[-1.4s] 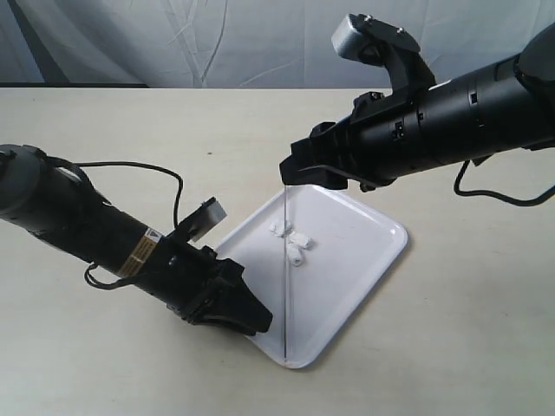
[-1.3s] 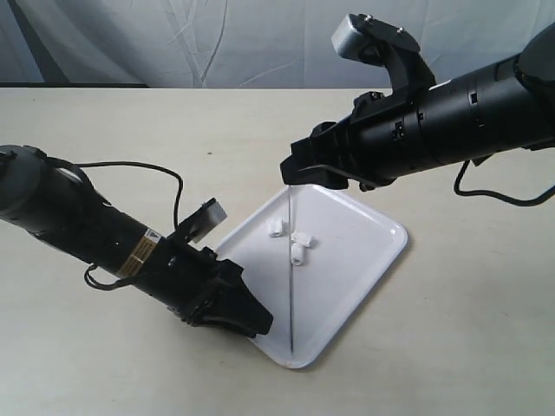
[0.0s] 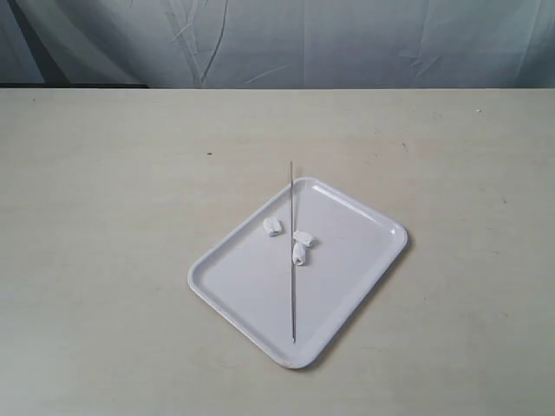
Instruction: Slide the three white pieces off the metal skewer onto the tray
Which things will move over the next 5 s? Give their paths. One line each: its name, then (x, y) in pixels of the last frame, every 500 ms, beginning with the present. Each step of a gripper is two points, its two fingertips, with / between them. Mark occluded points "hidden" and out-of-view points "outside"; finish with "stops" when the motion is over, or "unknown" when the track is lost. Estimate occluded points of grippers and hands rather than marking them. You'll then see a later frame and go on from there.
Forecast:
robot's left gripper: outside outside outside outside/(13, 220) outside/(45, 242) (62, 249)/(96, 284) (90, 278)/(119, 335) outside outside outside outside

